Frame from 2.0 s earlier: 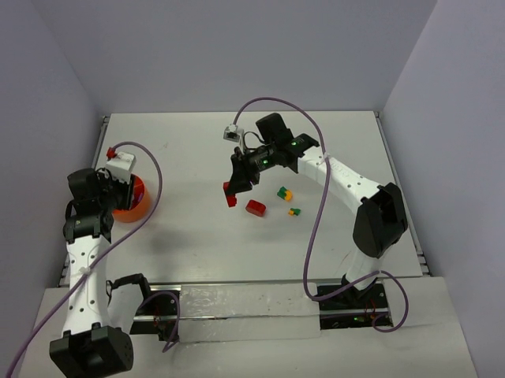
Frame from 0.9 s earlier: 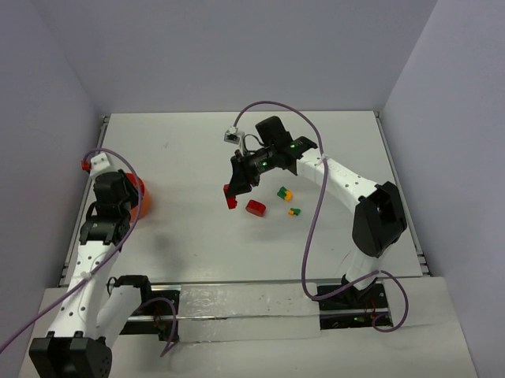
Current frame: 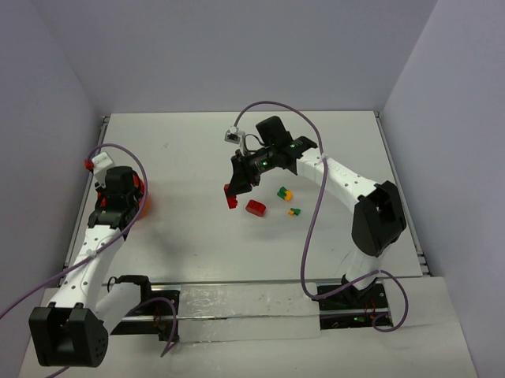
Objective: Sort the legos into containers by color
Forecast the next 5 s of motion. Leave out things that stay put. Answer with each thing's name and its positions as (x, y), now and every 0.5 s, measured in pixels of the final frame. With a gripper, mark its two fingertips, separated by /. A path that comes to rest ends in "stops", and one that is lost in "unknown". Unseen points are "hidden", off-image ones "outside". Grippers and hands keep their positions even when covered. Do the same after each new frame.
red studded lego brick: (230, 196) (231, 196) (231, 196) (228, 187) (226, 177) (223, 168) (222, 168) (221, 169) (220, 168) (191, 165) (155, 169)
robot's left gripper: (121, 193)/(128, 188) (120, 193)/(130, 187) (120, 192)/(135, 183) (167, 168)/(182, 172) (201, 177)/(214, 186) (210, 174)/(223, 184) (213, 170)/(223, 177) (212, 166)/(222, 173) (217, 170)/(219, 171) (192, 167)/(195, 169) (150, 169)/(153, 169)
robot's right gripper: (227, 194)/(229, 189) (228, 194)/(230, 189) (228, 194)/(230, 190) (222, 188)/(225, 188) (226, 159)/(226, 167) (224, 158)/(223, 167) (222, 160)/(222, 169) (220, 161)/(220, 170) (220, 161)/(220, 170) (221, 150)/(222, 173) (229, 153)/(238, 169)

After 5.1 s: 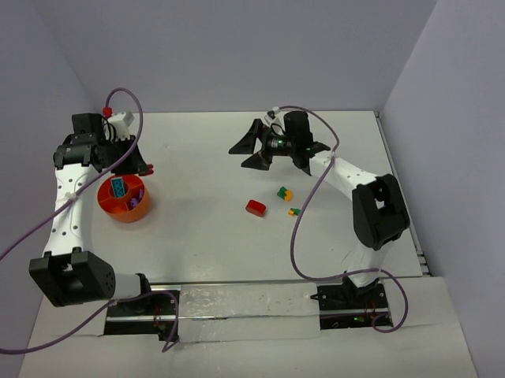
red studded lego brick: (145, 170) (127, 175) (128, 173) (129, 174) (131, 177) (131, 178) stops
red rounded lego brick: (256, 208) (256, 208) (256, 208) (256, 208) (256, 208) (256, 208) (256, 208) (256, 208) (256, 208) (253, 206) (237, 193)
robot's left gripper: (144, 169)/(148, 169) (126, 175)/(130, 173) (129, 172)/(132, 170) (129, 172)/(133, 170) (130, 174)/(135, 172) (129, 177)/(139, 172) (136, 156)/(160, 153) (147, 154)/(170, 156) (159, 159)/(179, 163) (163, 159)/(181, 162) (173, 180)/(188, 175)
robot's right gripper: (230, 151)/(241, 164) (235, 156)/(251, 163) (236, 157)/(251, 163) (236, 157)/(251, 163) (236, 158)/(251, 164) (236, 159)/(250, 165) (246, 174)/(264, 169) (253, 208)/(267, 190) (257, 214)/(266, 199) (260, 215)/(264, 208) (244, 204)/(247, 196)

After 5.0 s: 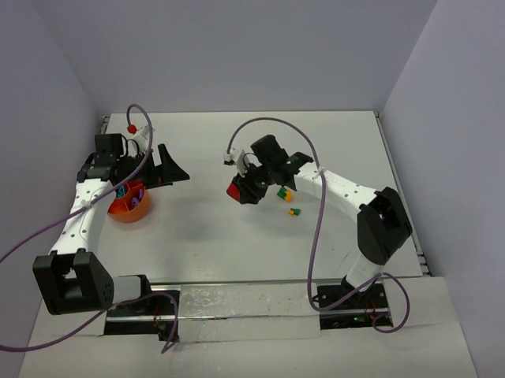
red rounded lego brick: (236, 192) (209, 193) (208, 192) (207, 192) (204, 193) (154, 160) (121, 158) (115, 162) (117, 168) (118, 171) (119, 172)
robot's left gripper: (174, 181)/(189, 176) (194, 183)/(206, 178) (205, 189)/(212, 185) (207, 190)/(213, 186) (207, 190)/(212, 187) (152, 157)/(161, 157) (118, 154)/(129, 154) (111, 159)/(123, 158) (114, 166)/(125, 165) (116, 171)/(127, 170) (117, 174)/(128, 172)
robot's right gripper: (240, 202)/(244, 194) (215, 202)/(218, 193) (214, 201)/(217, 192) (213, 201)/(216, 192) (211, 206)/(217, 188) (213, 203)/(224, 181) (217, 207)/(227, 186) stops

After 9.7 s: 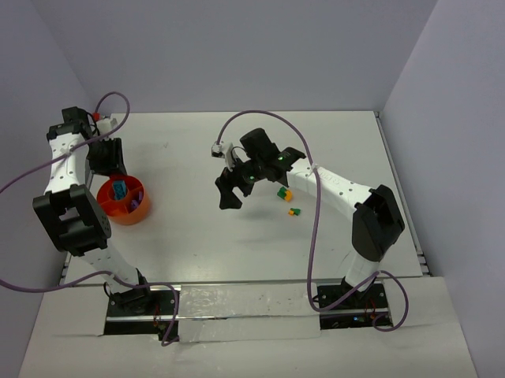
small green lego brick: (283, 191) (283, 191) (283, 191) (283, 191) (283, 191) (283, 191) (283, 191) (283, 191) (283, 191) (277, 182) (261, 174)
small orange lego brick: (288, 195) (288, 195) (288, 195) (288, 195) (288, 195) (288, 195) (288, 195) (289, 196) (290, 196) (283, 188) (269, 181)
robot's left gripper: (115, 175)/(126, 174) (114, 177)/(125, 176) (108, 178)/(131, 176) (107, 176)/(132, 173) (102, 152)/(127, 150) (147, 159)/(169, 170) (155, 158)/(176, 171) (155, 158)/(176, 170) (155, 159)/(176, 171) (158, 160)/(179, 170) (186, 170)/(199, 170)
robot's right gripper: (221, 206)/(230, 186) (221, 206)/(230, 186) (221, 206)/(230, 186) (221, 206)/(230, 187) (225, 202)/(235, 183) (276, 189)/(290, 180) (287, 190)/(297, 186) (285, 193)/(292, 191) (288, 194)/(292, 193) (287, 192)/(291, 191) (260, 179)/(263, 178)

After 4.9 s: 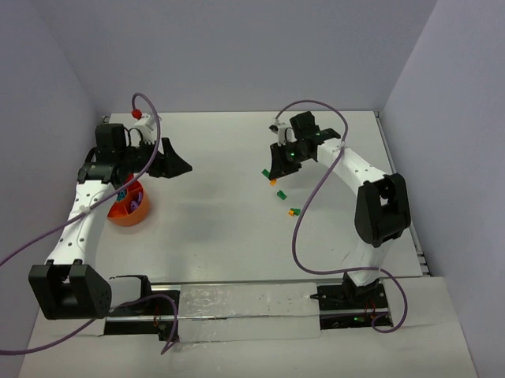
small green lego brick: (266, 173) (243, 177) (221, 182) (219, 182) (219, 183) (179, 176) (138, 178) (105, 188) (97, 193) (101, 191) hidden
small orange lego brick: (273, 180) (252, 185) (230, 189) (228, 189) (227, 189) (229, 190) (233, 190) (237, 189) stops
robot's left gripper: (179, 165)/(192, 167) (205, 177)/(217, 175) (209, 178)/(217, 176) (214, 179)/(219, 178) (218, 180)/(218, 180) (197, 176)/(197, 176) (109, 174)/(109, 174) (96, 187)/(96, 187) (94, 191)/(94, 191) (100, 188)/(103, 187) (96, 189)/(106, 187)
robot's right gripper: (270, 179)/(273, 177) (230, 186)/(232, 184) (226, 186)/(229, 184) (224, 185)/(227, 183) (224, 186)/(227, 183) (224, 186)/(227, 184) (234, 187)/(236, 184) stops

